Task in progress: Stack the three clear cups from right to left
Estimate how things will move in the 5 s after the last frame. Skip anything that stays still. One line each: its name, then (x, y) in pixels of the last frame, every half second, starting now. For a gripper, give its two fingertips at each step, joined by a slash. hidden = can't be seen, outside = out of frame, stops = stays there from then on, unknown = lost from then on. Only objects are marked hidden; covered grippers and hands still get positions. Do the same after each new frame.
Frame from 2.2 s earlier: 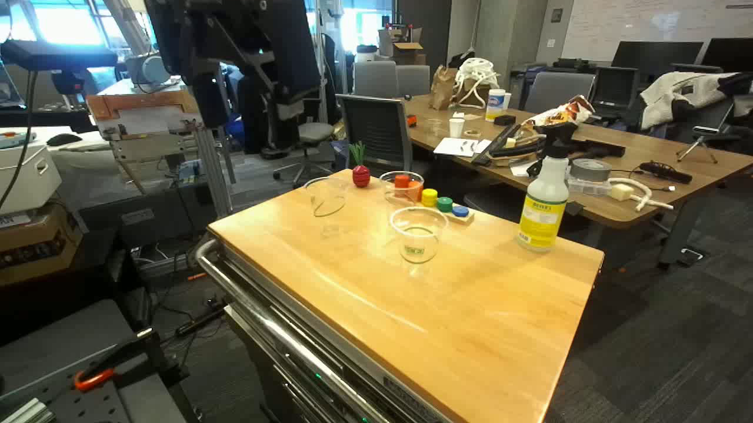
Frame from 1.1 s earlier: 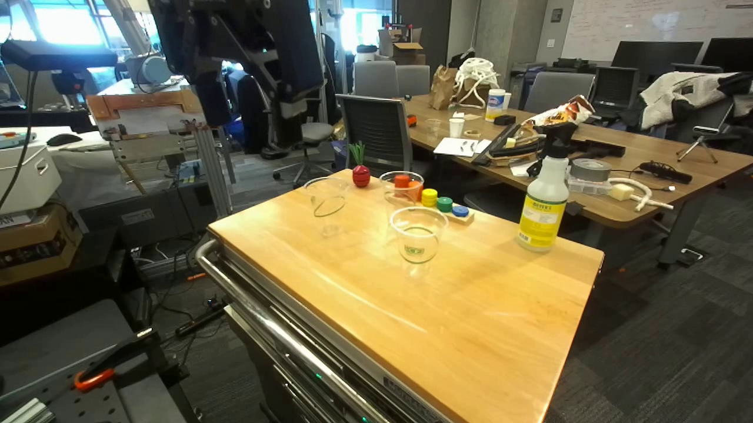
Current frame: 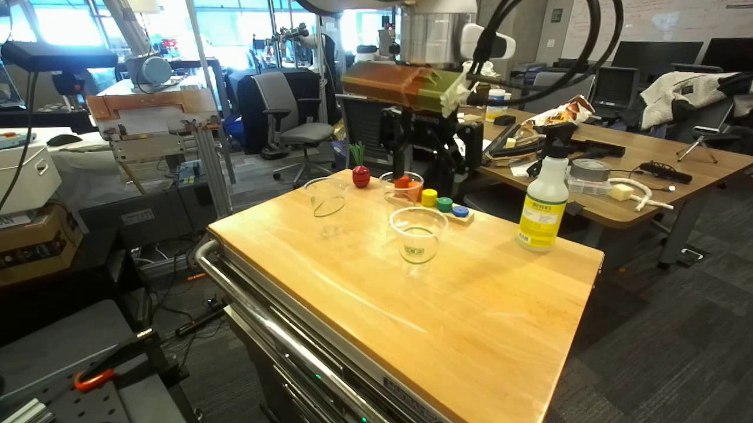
clear plastic cup: (418, 241) (418, 241) (418, 241) (413, 235) (409, 230) (405, 211) (401, 183) (398, 155) (400, 164) (406, 191) (406, 197)
gripper: (450, 196)/(400, 180) (484, 226)/(435, 208) (472, 251)/(426, 231) (455, 259)/(432, 248) (431, 246)/(429, 245) (422, 202)/(420, 201) (408, 130)/(407, 129) (409, 140)/(407, 139) (419, 163)/(418, 162) (423, 174)/(412, 168) (433, 171)/(404, 156)

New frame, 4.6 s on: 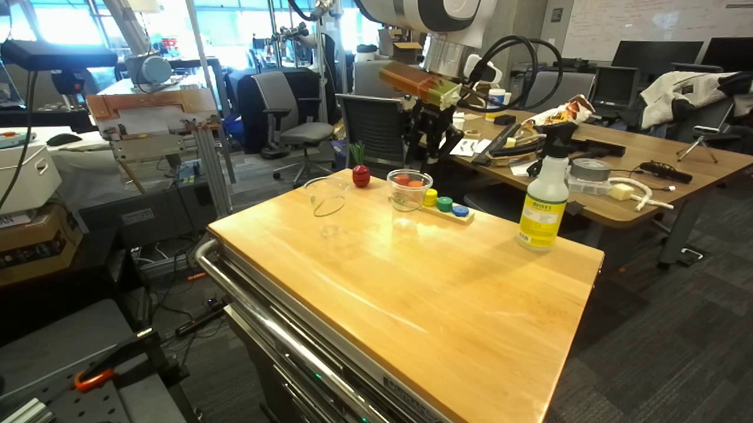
clear plastic cup: (407, 196) (406, 197) (405, 197) (404, 197) (402, 197) (378, 174) (354, 151) (322, 137) (304, 145) (317, 157) (324, 178)
clear plastic cup: (406, 201) (405, 201) (404, 201) (403, 201) (402, 201) (379, 178) (355, 155) (323, 142) (305, 150) (319, 162) (325, 183)
gripper: (425, 174)/(410, 166) (435, 171)/(403, 154) (430, 193)/(397, 175) (430, 202)/(407, 189) (422, 200)/(418, 198) (418, 197)/(415, 196) (388, 157)/(385, 155) (334, 126)/(331, 123) (317, 143)/(314, 141) (334, 149)/(331, 148) (337, 171)/(334, 170)

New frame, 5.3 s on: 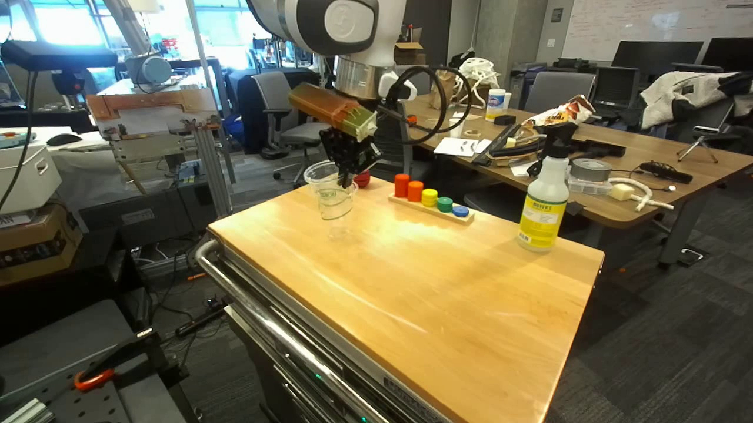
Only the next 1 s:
gripper: (346, 188)/(343, 186) (367, 194)/(342, 183) (374, 150)/(332, 137)

